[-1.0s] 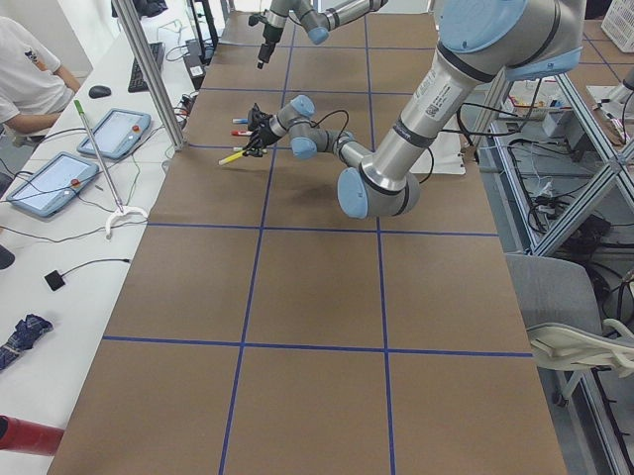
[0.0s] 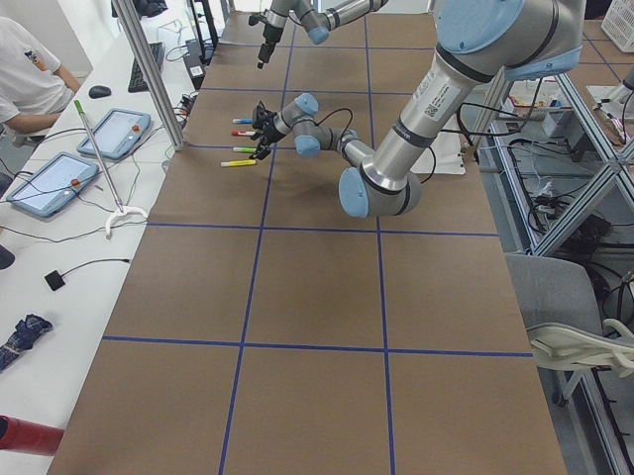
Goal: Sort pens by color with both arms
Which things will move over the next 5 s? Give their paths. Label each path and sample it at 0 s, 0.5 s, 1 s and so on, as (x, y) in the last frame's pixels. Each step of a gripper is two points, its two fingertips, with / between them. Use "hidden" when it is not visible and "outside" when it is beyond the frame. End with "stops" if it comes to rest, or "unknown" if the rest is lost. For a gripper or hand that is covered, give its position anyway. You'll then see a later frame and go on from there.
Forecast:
robot's left gripper: (252, 156)/(254, 138) (255, 163)/(261, 148) (254, 206)/(263, 188) (253, 256)/(264, 230) (268, 282)/(275, 252) (272, 293)/(278, 262) (271, 306)/(275, 274) (270, 309)/(274, 276) (270, 308)/(273, 275) (274, 317)/(277, 283) (275, 323)/(279, 289)
robot's right gripper: (260, 69)/(266, 64) (259, 62)/(263, 56) (269, 46)/(270, 39) (284, 27)/(284, 20) (291, 16)/(291, 10) (294, 17)/(293, 10) stops

